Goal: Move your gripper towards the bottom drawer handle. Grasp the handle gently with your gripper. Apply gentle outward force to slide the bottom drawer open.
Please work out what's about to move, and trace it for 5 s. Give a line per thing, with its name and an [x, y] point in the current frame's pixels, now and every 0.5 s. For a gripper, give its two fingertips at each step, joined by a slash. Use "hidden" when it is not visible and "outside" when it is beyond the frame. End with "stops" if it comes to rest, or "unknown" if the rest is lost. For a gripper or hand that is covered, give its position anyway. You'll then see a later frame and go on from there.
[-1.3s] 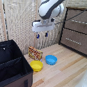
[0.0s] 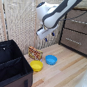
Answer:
brown fabric drawer: [75, 42] [75, 42] [75, 42] [75, 42] [75, 42] [75, 42] [75, 42] [75, 42] [75, 42] [73, 43] [72, 44]
gripper: [53, 35]/[47, 40] [57, 36]/[51, 41] [62, 36]/[57, 42] [64, 37]/[61, 44] [67, 37]/[65, 44] [72, 37]/[70, 43] [76, 39]/[75, 45] [76, 40]/[75, 45] [76, 41]/[75, 42] [72, 42]/[71, 43] [68, 44]/[68, 45]

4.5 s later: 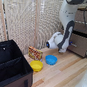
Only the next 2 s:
brown fabric drawer: [73, 43] [72, 44] [71, 44] stops
gripper: [72, 42]/[71, 43] [68, 44]/[68, 45] [65, 45]/[65, 46] [65, 44]/[65, 46] [64, 39]/[63, 44]

